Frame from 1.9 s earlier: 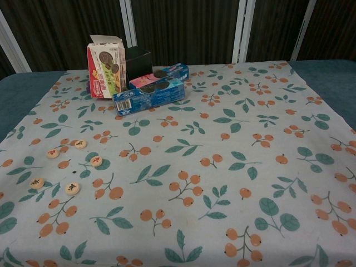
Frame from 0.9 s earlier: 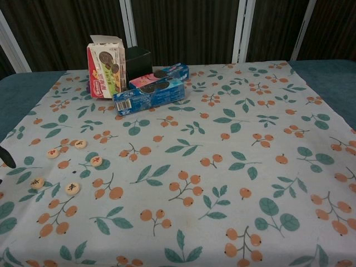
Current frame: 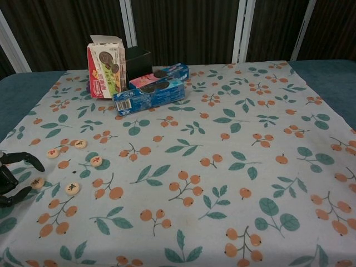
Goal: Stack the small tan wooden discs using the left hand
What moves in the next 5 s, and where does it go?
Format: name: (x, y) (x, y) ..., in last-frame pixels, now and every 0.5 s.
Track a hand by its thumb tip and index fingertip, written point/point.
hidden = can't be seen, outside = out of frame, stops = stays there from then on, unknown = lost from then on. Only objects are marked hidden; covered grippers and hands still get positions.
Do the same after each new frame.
tan wooden disc with black character: (37, 183) (37, 183) (37, 185) (39, 156) (54, 143) (54, 147) (53, 150) (52, 151) (51, 151) (51, 151) hidden
left robot hand: (31, 187)/(43, 171) (34, 191)/(45, 177) (37, 191)/(45, 180) (39, 161)/(47, 151) (54, 148)/(60, 140) (54, 151)/(60, 144) (54, 154)/(60, 146) (52, 155)/(58, 147) (51, 156)/(57, 148) (51, 153)/(60, 141) (70, 154)/(79, 140)

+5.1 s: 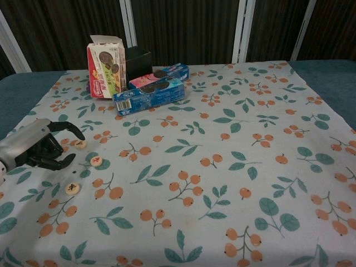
tan wooden disc with red character: (96, 161) (96, 161) (96, 161) (97, 162) (98, 164) (100, 165) (86, 146) (56, 143) (50, 145) stops
left robot hand: (75, 155)/(84, 140) (88, 165)/(96, 152) (90, 168)/(98, 157) (93, 168)/(99, 158) (95, 169)/(101, 159) (97, 170)/(103, 160) (82, 152)/(89, 142) (53, 148)/(59, 139) (48, 150)/(54, 141) stops

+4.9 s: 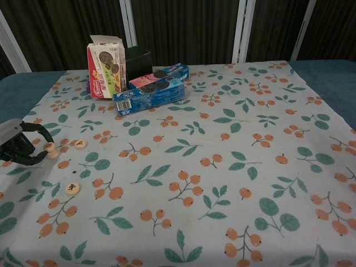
tan wooden disc with black character: (81, 144) (81, 144) (81, 144) (81, 144) (81, 144) (81, 144) (81, 144) (80, 145) (78, 135) (61, 131) (47, 137)
left robot hand: (47, 152)/(52, 143) (46, 152)/(52, 143) (49, 147)/(56, 137) (66, 140)/(72, 127) (76, 140)/(81, 127) (79, 145)/(84, 133) (80, 148)/(84, 138) (81, 150)/(84, 141) (79, 140)/(82, 131) (62, 136)/(66, 127) (47, 142)/(52, 134)

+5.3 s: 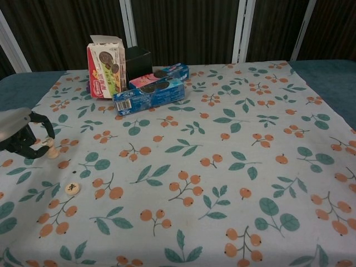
tan wooden disc with black character: (72, 189) (72, 189) (72, 189) (72, 189) (72, 189) (72, 189) (72, 189) (72, 190) (66, 169) (52, 139) (45, 134)
left robot hand: (48, 147)/(53, 139) (47, 148)/(52, 140) (47, 148)/(53, 138) (48, 143)/(57, 129) (54, 174)/(67, 152) (64, 196)/(77, 175) (67, 199)/(77, 182) (68, 198)/(76, 186) (63, 176)/(70, 164) (50, 145)/(55, 135) (44, 139)/(48, 130)

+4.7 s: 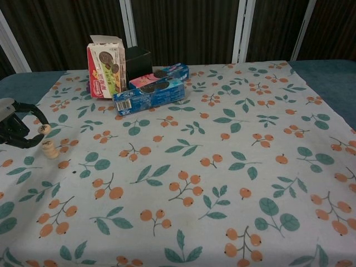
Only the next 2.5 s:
tan wooden disc with black character: (44, 130) (46, 137) (46, 140) stops
left robot hand: (43, 135)/(48, 125) (44, 142)/(48, 133) (43, 145)/(47, 136) (42, 145)/(48, 134) (15, 132)/(28, 102) outside

